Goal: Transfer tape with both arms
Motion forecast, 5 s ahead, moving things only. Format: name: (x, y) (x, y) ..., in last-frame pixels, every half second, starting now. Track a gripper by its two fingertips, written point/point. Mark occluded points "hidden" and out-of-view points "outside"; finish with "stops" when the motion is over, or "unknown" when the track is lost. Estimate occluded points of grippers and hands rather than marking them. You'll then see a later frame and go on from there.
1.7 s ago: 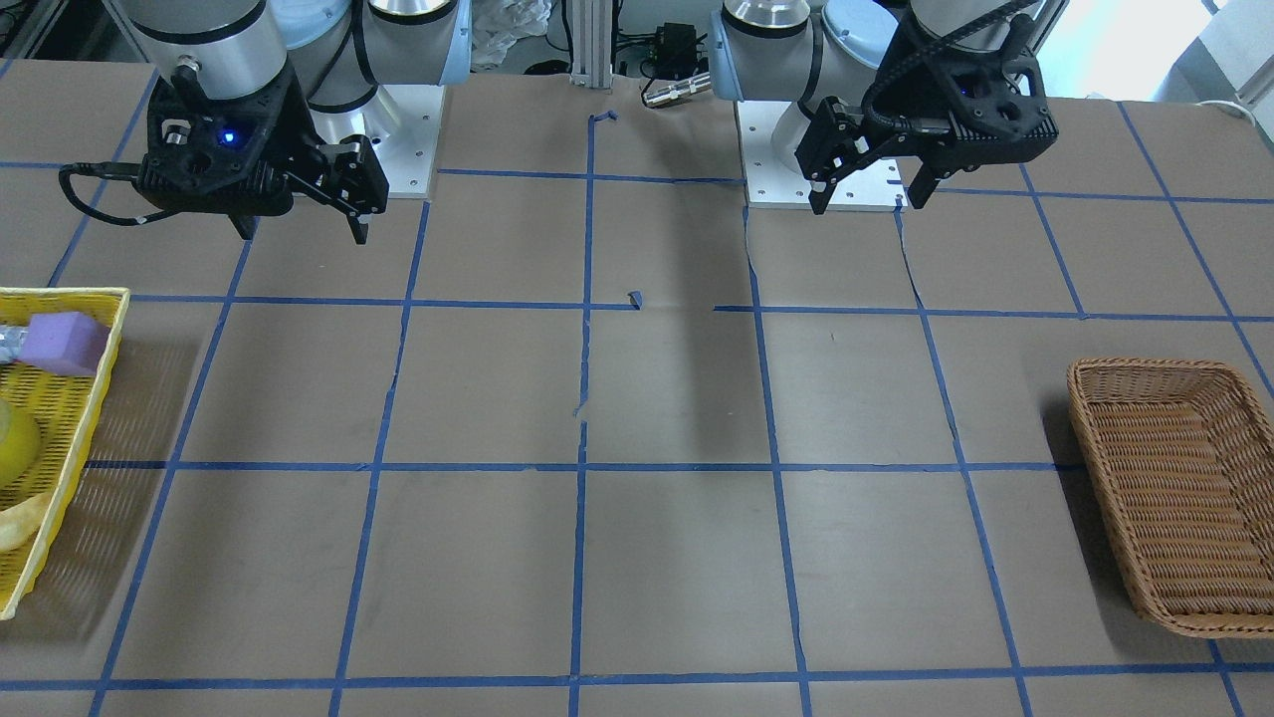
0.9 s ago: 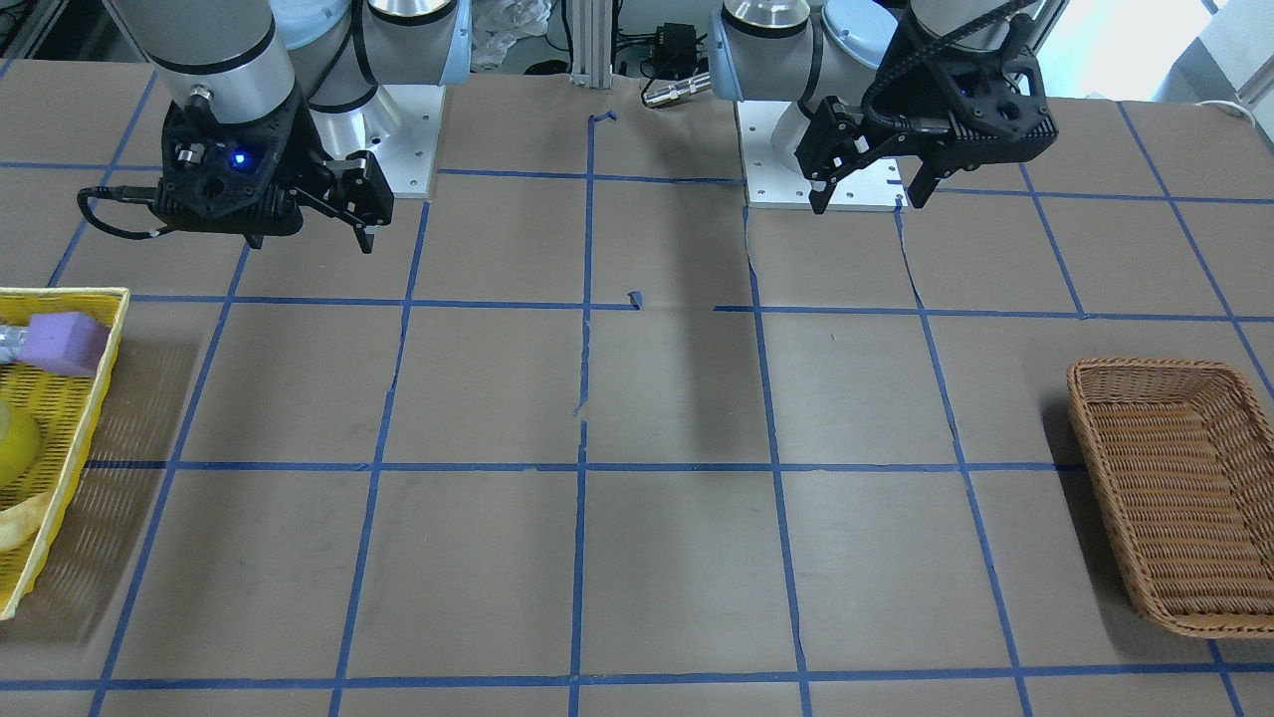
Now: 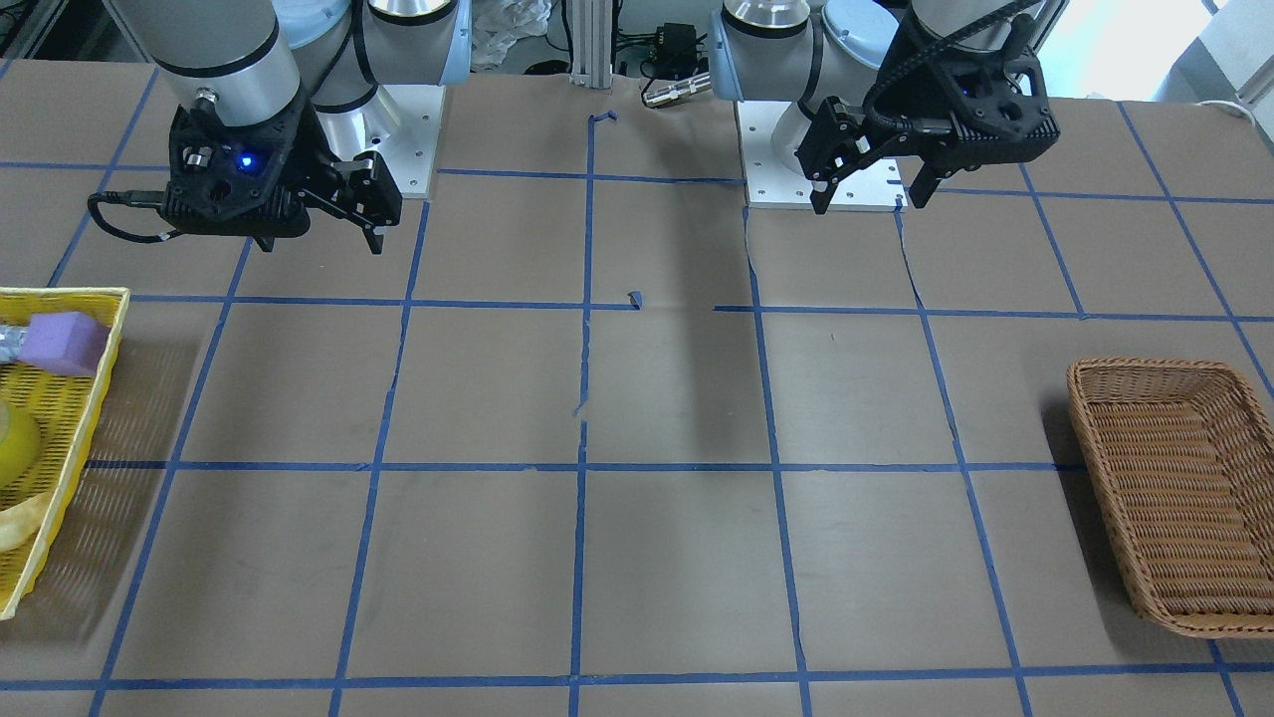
yellow tape roll: (4, 442) (4, 442) (4, 442) (4, 442) (4, 442) (4, 442) (4, 442) (4, 442) hidden (303, 476) (391, 479)
robot's right gripper: (375, 247)/(276, 245) (405, 243)/(310, 247) (333, 301)/(239, 296) (111, 429)/(21, 416) (24, 474)/outside (3, 464)/outside (28, 462)/outside (2, 456)/outside outside (271, 474)/(253, 468) (526, 504)/(510, 498)

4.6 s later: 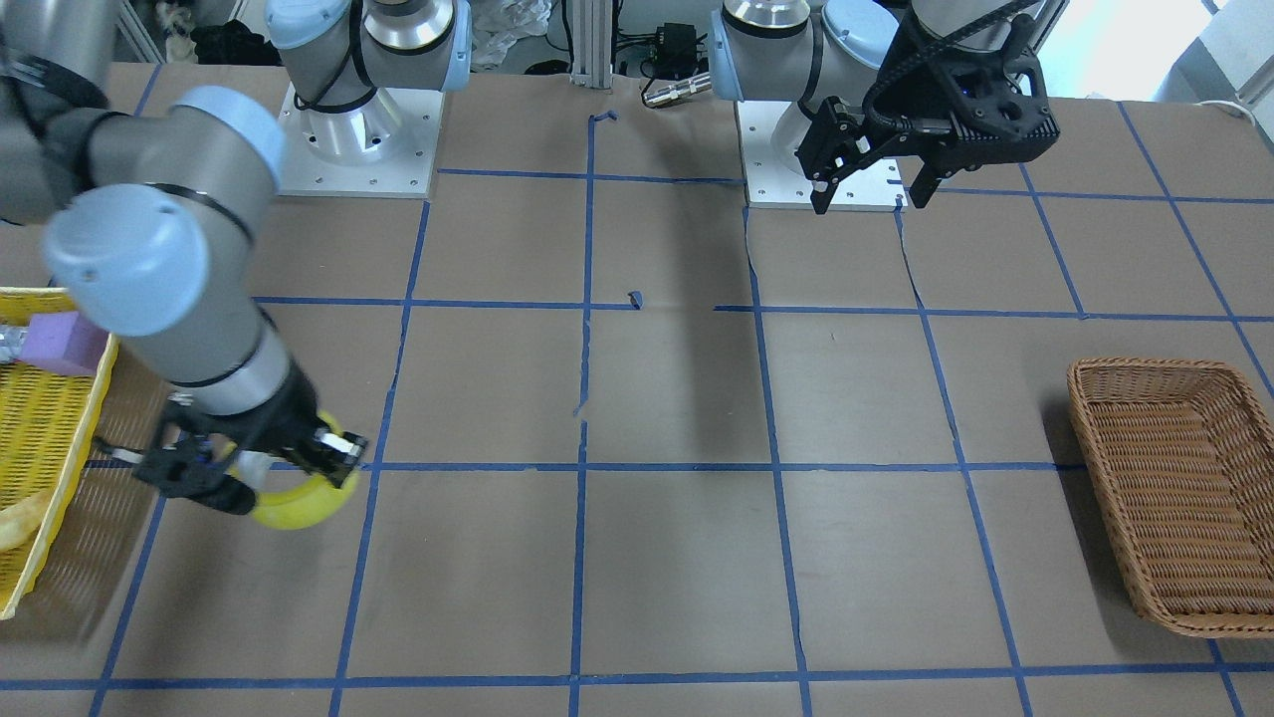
yellow tape roll: (303, 476) (406, 480) (509, 483) (597, 486) (597, 486) (597, 486) (597, 486) (599, 493) (601, 500) (842, 497) (1082, 495)
robot's left gripper: (912, 203)/(822, 208) (913, 202)/(823, 207) (913, 201)/(823, 207) (917, 203)/(828, 208) (917, 205)/(828, 211) (848, 276)/(774, 299) (704, 384)/(648, 426) (647, 444)/(610, 479) (633, 470)/(621, 479) (790, 498)/(774, 503) (1125, 503)/(1105, 498)
robot's right gripper: (322, 477)/(305, 471) (544, 505)/(528, 500) (611, 490)/(595, 486) (646, 476)/(613, 470) (626, 466)/(548, 454) (436, 395)/(343, 387) (380, 341)/(286, 328) (352, 343)/(257, 330) (339, 330)/(241, 318) (345, 307)/(243, 308) (355, 301)/(253, 307)

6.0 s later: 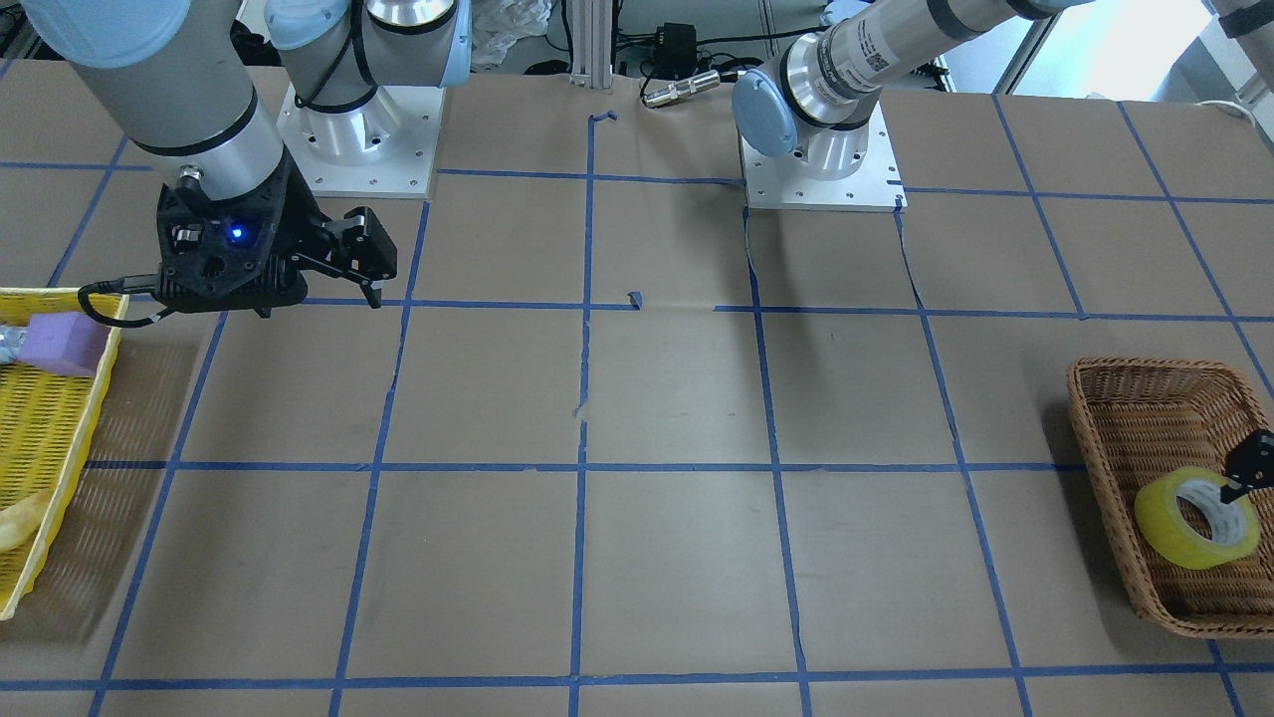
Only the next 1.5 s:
robot's left gripper: outside/(1226, 505) (1238, 461)/(1143, 434) (1005, 353)/(902, 348) (875, 291)/(774, 291)

